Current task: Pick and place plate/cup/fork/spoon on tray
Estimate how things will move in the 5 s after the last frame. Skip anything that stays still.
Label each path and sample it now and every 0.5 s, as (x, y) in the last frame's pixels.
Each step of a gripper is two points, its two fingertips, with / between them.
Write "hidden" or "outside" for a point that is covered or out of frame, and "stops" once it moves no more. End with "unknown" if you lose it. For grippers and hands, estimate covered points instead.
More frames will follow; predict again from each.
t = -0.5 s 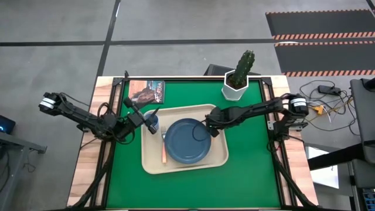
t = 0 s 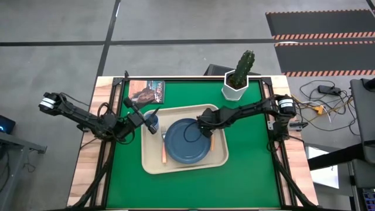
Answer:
robot's left gripper: (153, 99)/(158, 104) (153, 99)/(158, 104) (153, 99)/(158, 104) (153, 99)/(158, 104) (153, 99)/(158, 104) (153, 99)/(158, 104) (153, 99)/(158, 104) (153, 99)/(158, 104) (155, 128)/(155, 129) (144, 134)/(143, 134) (142, 130)/(142, 131)
robot's right gripper: (212, 121)/(212, 121) (210, 118)/(210, 118) (212, 120)/(212, 119) (209, 120)/(209, 120) (216, 123)/(216, 123) (216, 141)/(216, 141) (212, 140)/(212, 140) (208, 140)/(208, 139) (205, 132)/(205, 132) (222, 122)/(222, 122) (232, 120)/(232, 120)

